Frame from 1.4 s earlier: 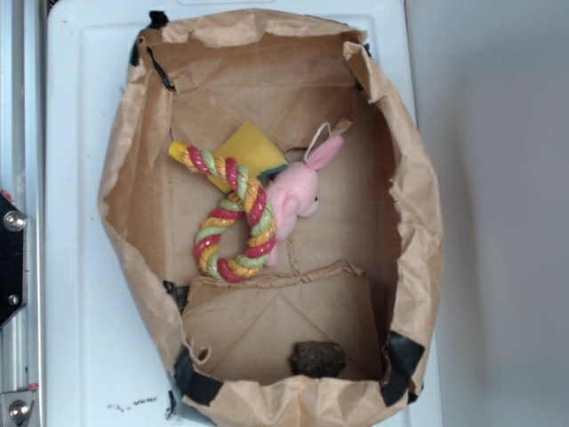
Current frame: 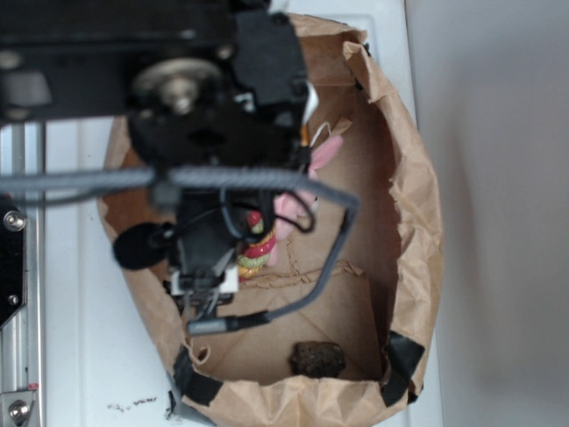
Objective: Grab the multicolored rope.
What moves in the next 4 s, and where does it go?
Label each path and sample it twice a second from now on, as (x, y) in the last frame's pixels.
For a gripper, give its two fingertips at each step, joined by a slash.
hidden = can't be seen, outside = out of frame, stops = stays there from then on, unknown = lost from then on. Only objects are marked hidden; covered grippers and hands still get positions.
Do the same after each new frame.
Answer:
robot gripper: (197, 173)/(267, 181) (213, 171)/(280, 178) (222, 169)/(288, 176) (230, 158)/(290, 181) (227, 158)/(278, 192) (233, 166)/(274, 192) (239, 173)/(270, 192) (239, 170)/(265, 186) (233, 160)/(259, 175)

